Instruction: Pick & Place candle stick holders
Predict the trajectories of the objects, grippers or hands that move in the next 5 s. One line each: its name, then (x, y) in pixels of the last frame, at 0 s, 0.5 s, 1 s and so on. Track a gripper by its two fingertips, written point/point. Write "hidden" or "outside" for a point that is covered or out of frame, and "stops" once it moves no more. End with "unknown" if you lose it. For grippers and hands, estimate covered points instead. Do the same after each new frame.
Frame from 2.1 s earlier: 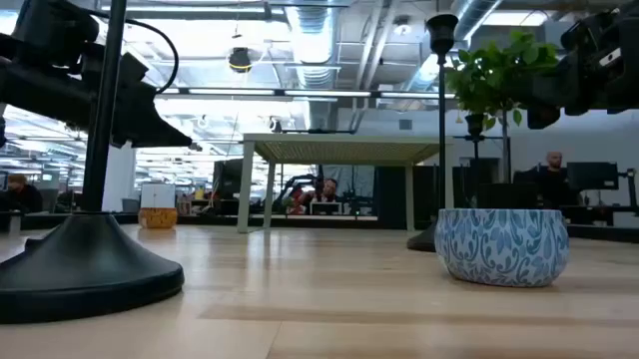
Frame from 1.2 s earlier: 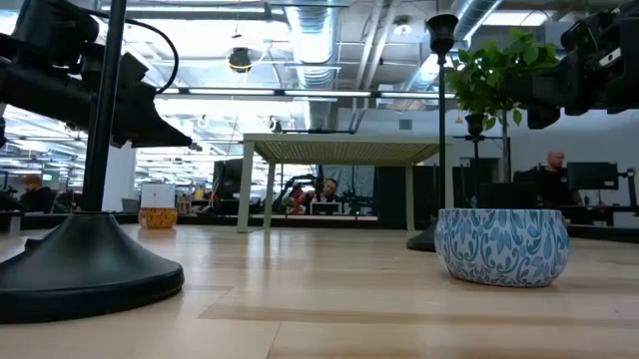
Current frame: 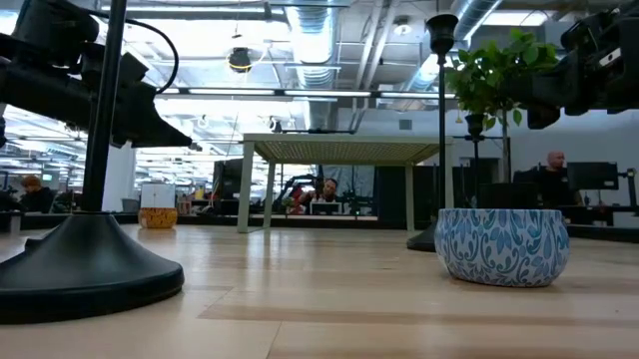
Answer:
tall black candlestick holder: (442, 134) (442, 134) (442, 134) (442, 134) (442, 134) (442, 134) (442, 134) (442, 134) (430, 113) (407, 67) (399, 55)
robot's right gripper: (496, 91)/(496, 91) (497, 88)/(497, 88) (503, 49)/(500, 55) (504, 51)/(491, 67) (509, 39)/(490, 56) (493, 69)/(469, 84) (452, 90)/(434, 104) (430, 97)/(421, 106) (425, 92)/(424, 93) (394, 29)/(394, 29) outside

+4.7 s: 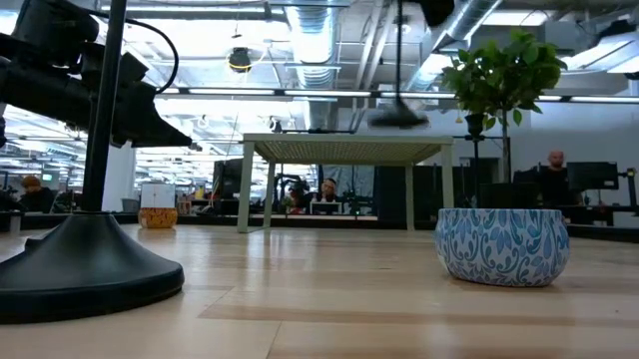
tall black candlestick holder: (398, 46) (399, 60) (399, 74) (396, 85) (392, 95) stops
robot's left gripper: (198, 141)/(199, 141) (198, 141)/(199, 141) (198, 141)/(199, 141) (198, 141)/(199, 141) (198, 141)/(199, 141) (198, 141)/(199, 141) (198, 141)/(199, 141) (198, 141)/(199, 141) (198, 141)/(199, 141) (198, 141)/(199, 141) (201, 126)/(202, 125)
robot's right gripper: outside (405, 1)/(405, 1) (399, 58)/(399, 58) (388, 81)/(388, 81) (387, 86)/(387, 86) (384, 88)/(385, 89) (382, 86)/(387, 90) (382, 74)/(390, 81) (400, 28)/(407, 36) outside outside

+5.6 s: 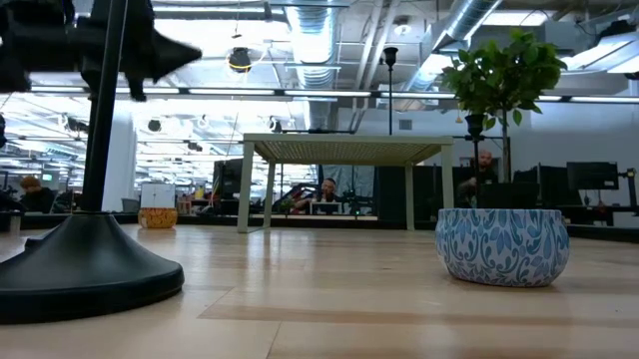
robot's left gripper: (201, 52)/(201, 50) outside outside outside outside outside outside outside outside outside outside

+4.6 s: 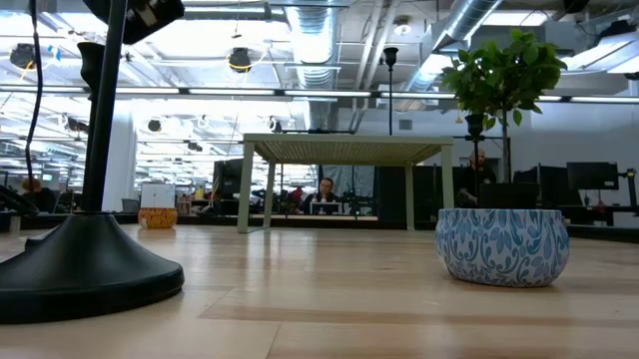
tall black candlestick holder: (97, 150) (100, 149) (82, 138) (151, 99) (334, 24) (361, 14) (338, 41) (337, 66) (339, 92) (337, 101) (336, 103)
robot's left gripper: outside outside outside outside outside outside (312, 2)/(314, 1) (325, 32)/(326, 32) (335, 59)/(336, 59) (331, 71)/(332, 70) (333, 71)/(334, 71)

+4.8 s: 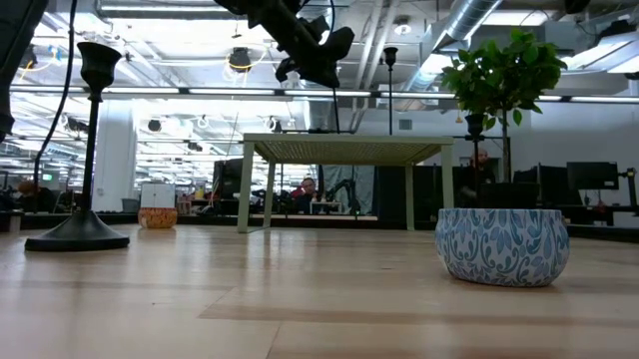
robot's left gripper: (332, 72)/(333, 71) (333, 71)/(336, 70) (334, 71)/(339, 68) (322, 44)/(327, 40) outside outside outside outside stops
robot's right gripper: outside outside outside outside/(508, 6) (515, 72)/(523, 83) (511, 118)/(521, 128) (488, 133)/(503, 142) (481, 149)/(500, 156) (474, 161)/(494, 163) (465, 161)/(487, 163) (462, 164)/(481, 166)

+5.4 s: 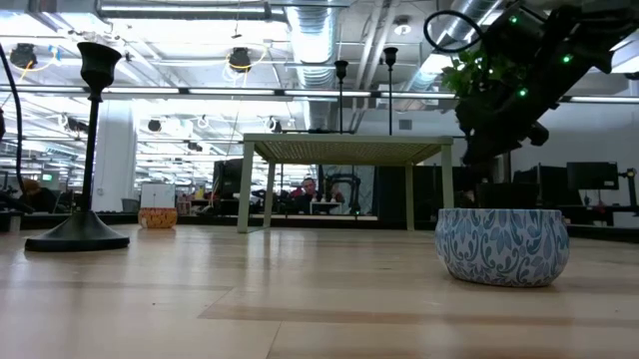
short black candlestick holder: (474, 182) (474, 182) (477, 138) (452, 110) (420, 85) (406, 75) (403, 76) (402, 79) (402, 83) stops
robot's right gripper: (463, 164)/(467, 164) (466, 162)/(467, 162) (473, 118)/(473, 118) (465, 50)/(465, 50) (413, 60)/(413, 60) (401, 70)/(401, 70) (398, 71)/(398, 71) (398, 79)/(398, 79) (397, 79)/(399, 79) (396, 79)/(402, 82) (401, 60)/(411, 66)

